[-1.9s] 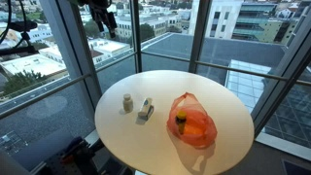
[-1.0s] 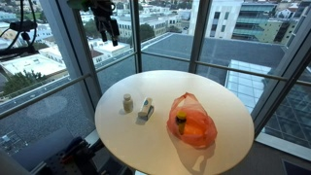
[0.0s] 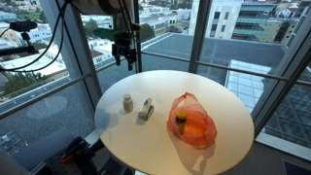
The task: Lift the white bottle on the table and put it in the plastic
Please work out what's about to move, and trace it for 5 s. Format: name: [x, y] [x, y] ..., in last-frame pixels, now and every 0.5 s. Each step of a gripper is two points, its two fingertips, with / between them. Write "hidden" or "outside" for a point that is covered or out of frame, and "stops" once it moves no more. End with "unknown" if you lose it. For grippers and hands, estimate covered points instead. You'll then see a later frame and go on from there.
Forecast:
white bottle: [128, 104] [128, 104] [128, 104] [128, 104] [128, 104] [128, 104] [129, 104] [131, 103] [133, 100] [142, 93] [154, 85]
gripper: [130, 70]/[119, 66] [130, 77]/[120, 72] [130, 80]/[119, 75] [132, 90]/[121, 86] [132, 99]/[121, 94] [133, 102]/[123, 97] [132, 103]/[123, 99] [131, 101]/[126, 99] [133, 99]/[128, 97] [140, 90]/[135, 88] [153, 81]/[148, 79]

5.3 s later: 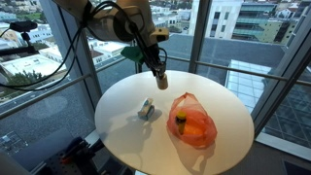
white bottle: [162, 80] [170, 80] [178, 82] [182, 88] [183, 94] [184, 100] [184, 103] [182, 105] [180, 107] [179, 111] [179, 114]
gripper: [161, 79]/[156, 76] [170, 78]/[165, 75] [177, 80]/[173, 76] [183, 87]/[178, 83] [186, 94]/[181, 90] [185, 99]/[180, 94] [183, 100]/[178, 96] [181, 101]/[176, 97] [179, 103]/[175, 99] [179, 108]/[174, 104] [179, 111]/[175, 107]

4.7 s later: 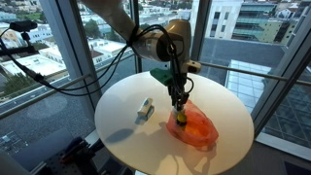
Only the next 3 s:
white bottle: [179, 113] [179, 115] [182, 116] [189, 121] [195, 127] stops
gripper: [179, 110]/[174, 106] [179, 112]/[174, 108] [179, 113]/[173, 107] [179, 110]/[169, 101] [169, 98]/[157, 92] [152, 86]/[139, 81] [140, 71]/[126, 67]

